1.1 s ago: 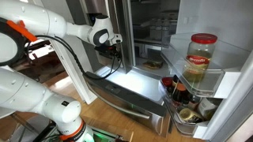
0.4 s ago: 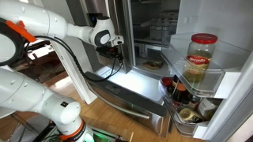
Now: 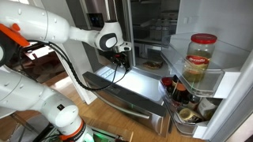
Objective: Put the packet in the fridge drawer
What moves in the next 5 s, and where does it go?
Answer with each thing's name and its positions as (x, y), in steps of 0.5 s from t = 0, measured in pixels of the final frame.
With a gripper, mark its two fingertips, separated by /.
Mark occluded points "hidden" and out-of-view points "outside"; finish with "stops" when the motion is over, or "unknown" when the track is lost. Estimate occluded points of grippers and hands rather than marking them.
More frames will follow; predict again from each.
gripper: (128, 71)/(121, 66) (136, 71)/(133, 64) (138, 71)/(135, 63) (142, 71)/(140, 63) (149, 71)/(149, 63) (152, 67)/(151, 59) (154, 65)/(153, 58) (155, 65)/(154, 58) (154, 65)/(153, 59) (153, 65)/(153, 62) (152, 64)/(152, 64)

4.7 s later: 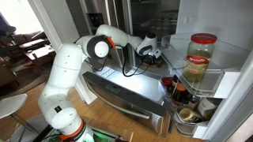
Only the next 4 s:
brown and yellow food packet: (152, 64) (150, 65) (148, 66) (145, 67) (141, 70) (143, 81) (145, 92) stops
gripper: (153, 64)/(153, 63) (151, 64)/(151, 64) (149, 64)/(149, 64) (147, 64)/(147, 64) (141, 67)/(141, 67) (138, 77)/(138, 77) (139, 81)/(137, 78) (140, 83)/(135, 76) (143, 77)/(137, 71)

